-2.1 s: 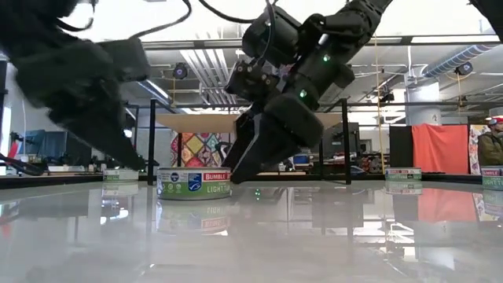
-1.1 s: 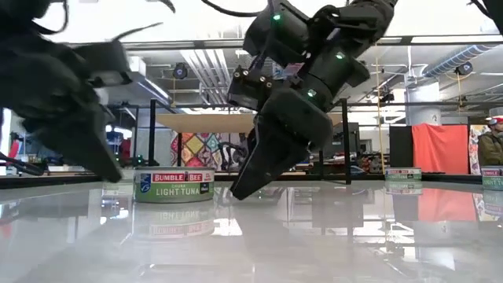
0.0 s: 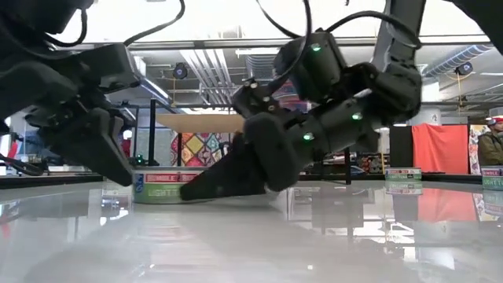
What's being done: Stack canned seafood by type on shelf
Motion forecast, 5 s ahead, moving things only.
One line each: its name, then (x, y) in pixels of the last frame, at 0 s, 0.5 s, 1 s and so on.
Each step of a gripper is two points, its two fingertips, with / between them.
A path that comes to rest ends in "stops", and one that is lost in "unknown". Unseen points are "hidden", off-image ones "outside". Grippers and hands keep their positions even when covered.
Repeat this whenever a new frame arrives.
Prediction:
green light tuna can: (173, 186) (163, 185) (166, 184) (168, 183) (167, 164) (166, 144) (166, 120) (168, 90) (172, 82) (176, 80) (180, 80)
robot's left gripper: (133, 183)/(133, 183) (133, 182)/(133, 182) (140, 182)/(140, 182) (144, 179)/(144, 179) (142, 179)/(142, 179) (137, 156)/(137, 156) (111, 140)/(111, 140) (85, 161)/(85, 161) (81, 181)/(81, 181) (91, 161)/(91, 161) (51, 146)/(51, 146)
robot's right gripper: (184, 192)/(194, 191) (168, 192)/(178, 190) (169, 190)/(176, 191) (170, 189)/(174, 191) (166, 184)/(176, 188) (166, 164)/(178, 170) (171, 129)/(184, 140) (159, 95)/(186, 104) (173, 72)/(208, 81) (166, 75)/(202, 77) (162, 83)/(196, 86)

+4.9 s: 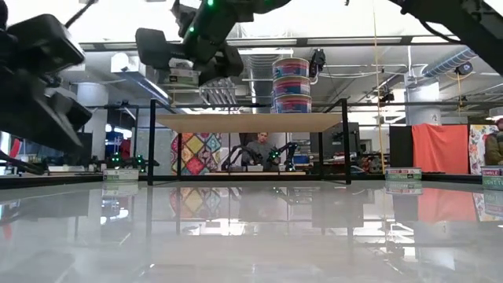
green light tuna can: (179, 79) (185, 87) (193, 96) (195, 101) (192, 104) stops
robot's left gripper: (72, 152)/(72, 152) outside outside outside outside outside outside outside (1, 68)/(1, 68) (110, 34)/(110, 34) (137, 57)/(137, 57)
robot's right gripper: (160, 79)/(194, 83) (168, 88)/(200, 89) (177, 100)/(208, 99) (178, 105)/(208, 105) stops

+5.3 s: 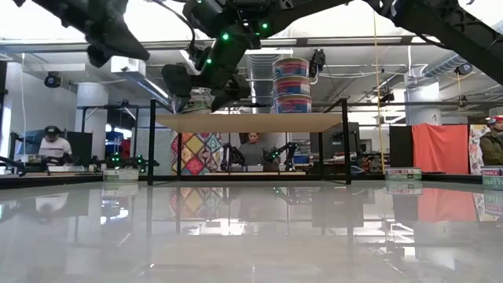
robot's left gripper: (150, 59)/(150, 59) (180, 64)/(180, 64) (195, 91)/(195, 91) (196, 95)/(196, 95) (194, 93)/(194, 93) (198, 96)/(198, 96) (200, 104)/(200, 104) (196, 109)/(196, 109) (201, 108)/(201, 108) (193, 97)/(193, 97) (180, 111)/(180, 111)
robot's right gripper: (178, 107)/(209, 108) (179, 107)/(209, 108) (179, 106)/(209, 107) (180, 109)/(210, 110) (181, 110)/(212, 111) (181, 111)/(211, 111) (180, 111)/(210, 112) (180, 113)/(209, 114) (172, 96)/(200, 103) (227, 96)/(244, 92) (248, 89)/(263, 86)

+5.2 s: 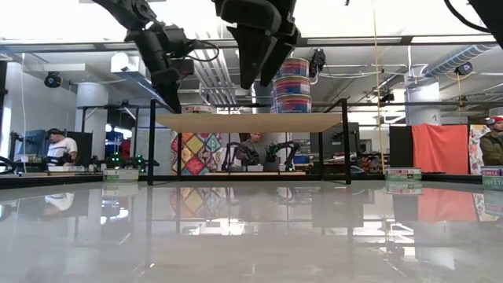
robot's left gripper: (180, 114)/(180, 114) (185, 120)/(185, 120) (174, 104)/(174, 104) (147, 50)/(147, 50) (190, 64)/(190, 64) (204, 94)/(204, 94) (206, 104)/(206, 104) (204, 107)/(204, 107) (204, 93)/(204, 93) (193, 108)/(193, 108) (200, 106)/(200, 106)
robot's right gripper: (247, 88)/(264, 86) (251, 88)/(266, 86) (250, 40)/(262, 54) outside outside outside outside outside outside outside outside

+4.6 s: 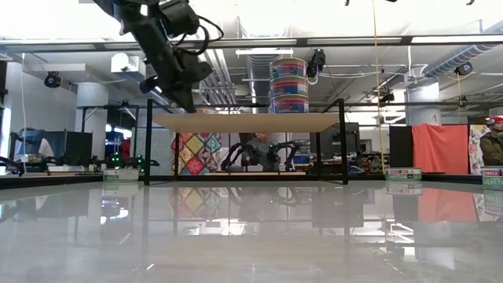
green light tuna can: (498, 178) (498, 178) (498, 178) (497, 179) (464, 181) (415, 184) (413, 185) (413, 185) (413, 185) (404, 185) (368, 188)
robot's left gripper: (192, 111)/(192, 111) (202, 97)/(202, 97) outside outside outside outside (183, 10)/(183, 10) (240, 104)/(239, 102) (299, 109)/(303, 106) (329, 155)/(334, 154) (314, 177)/(318, 178)
robot's right gripper: outside outside/(396, 10) (484, 123)/(478, 105) outside (460, 171)/(460, 171) (421, 48)/(420, 49) outside/(501, 77) outside (476, 199)/(451, 178) (437, 195)/(417, 176) (405, 210)/(374, 188)

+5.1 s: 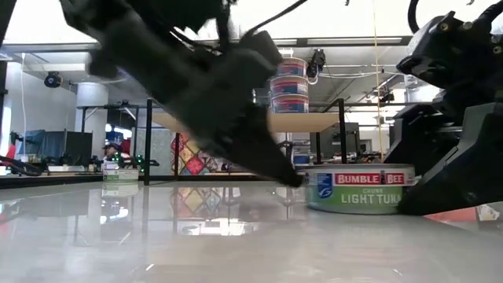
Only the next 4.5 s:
green light tuna can: (360, 189) (340, 191) (325, 192) (319, 192) (316, 191) (307, 191) (301, 191) (301, 191) stops
robot's left gripper: (296, 182)/(299, 182) (280, 160)/(283, 159) (281, 154)/(283, 153) (283, 165)/(286, 165) (262, 128)/(269, 115) (235, 157)/(223, 164) (215, 177)/(200, 190) (229, 194)/(215, 221) (239, 200)/(234, 220) (246, 198)/(237, 218)
robot's right gripper: (410, 211)/(374, 189) (382, 211)/(344, 191) (355, 203)/(328, 185) (349, 196)/(321, 180) (346, 196)/(320, 182) (338, 198)/(318, 182) (369, 214)/(334, 192) (410, 234)/(365, 213) (420, 234)/(372, 217) (411, 218)/(367, 206)

